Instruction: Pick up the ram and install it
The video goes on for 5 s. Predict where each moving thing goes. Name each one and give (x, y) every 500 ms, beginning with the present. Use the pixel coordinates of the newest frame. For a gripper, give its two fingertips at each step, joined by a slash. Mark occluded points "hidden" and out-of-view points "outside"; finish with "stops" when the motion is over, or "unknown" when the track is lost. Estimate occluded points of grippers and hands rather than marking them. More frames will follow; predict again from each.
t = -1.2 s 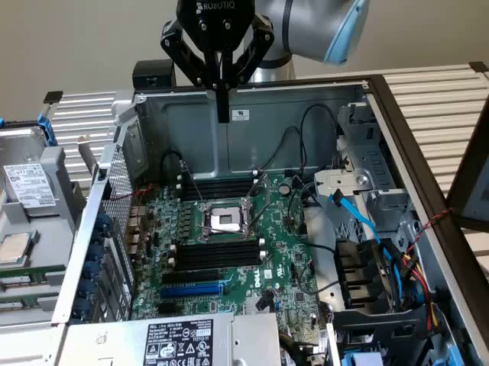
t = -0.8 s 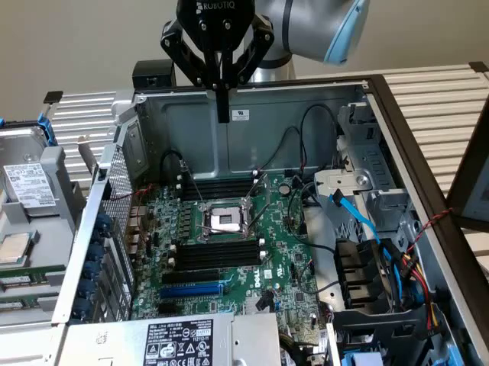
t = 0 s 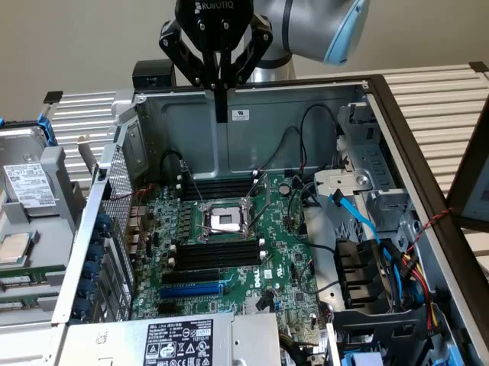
black Robotiq gripper: (219, 122)/(225, 122) (201, 124)/(207, 123) (183, 125)/(189, 125) (165, 127)/(171, 126) (147, 129)/(153, 128) (129, 132)/(135, 131) (111, 135)/(117, 134) (92, 138)/(99, 137) (74, 141)/(81, 140) (56, 144)/(63, 143) (38, 147)/(45, 146)

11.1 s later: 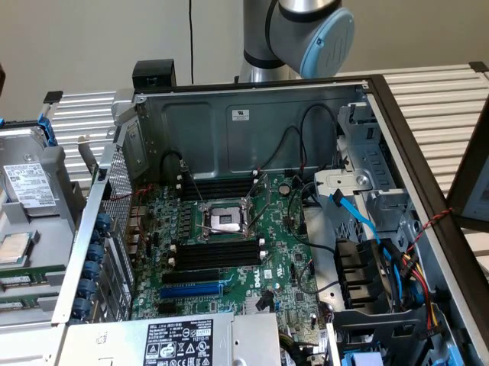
black Robotiq gripper: outside outside outside outside outside (0, 192)/(2, 186) (0, 196)/(3, 189) (0, 204)/(5, 195) (0, 211)/(6, 201) (0, 219)/(8, 208) (0, 230)/(8, 218)

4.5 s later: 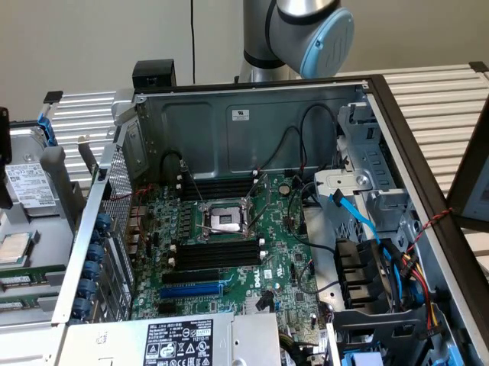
black Robotiq gripper: (0, 219)/(8, 208) (0, 230)/(8, 218) (1, 243)/(9, 231) (2, 258)/(9, 244) (7, 265)/(14, 251) (12, 273)/(19, 259) (17, 280)/(23, 265) (19, 285)/(26, 270) (22, 289)/(28, 275) (25, 294)/(30, 280) (25, 302)/(32, 285)

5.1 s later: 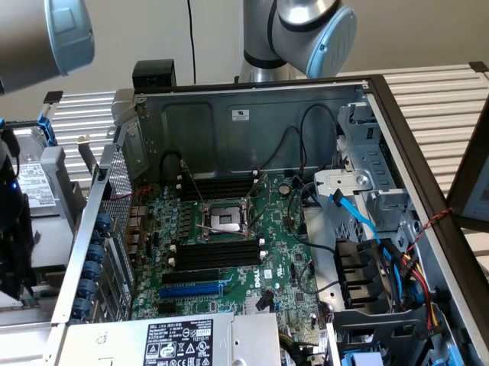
black Robotiq gripper: (21, 307)/(31, 286) (22, 307)/(31, 287) (23, 308)/(31, 288) (24, 307)/(31, 289) (25, 306)/(31, 291) (26, 306)/(31, 292) (27, 305)/(31, 293) (28, 305)/(31, 294) (29, 304)/(31, 295) stops

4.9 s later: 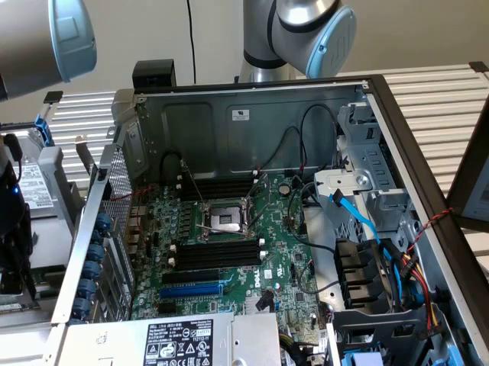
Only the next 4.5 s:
green RAM stick: (11, 307) (11, 307) (11, 307) (11, 308) (10, 303) (9, 297) (7, 286) (6, 274) (5, 263) (3, 252)
black Robotiq gripper: (30, 301)/(31, 298) (30, 301)/(31, 298) (30, 301)/(31, 298) (30, 301)/(31, 298) (27, 297)/(29, 294) (23, 291)/(25, 288) (18, 280)/(20, 277) (13, 270)/(15, 267) (8, 259)/(10, 256) (3, 248)/(5, 245)

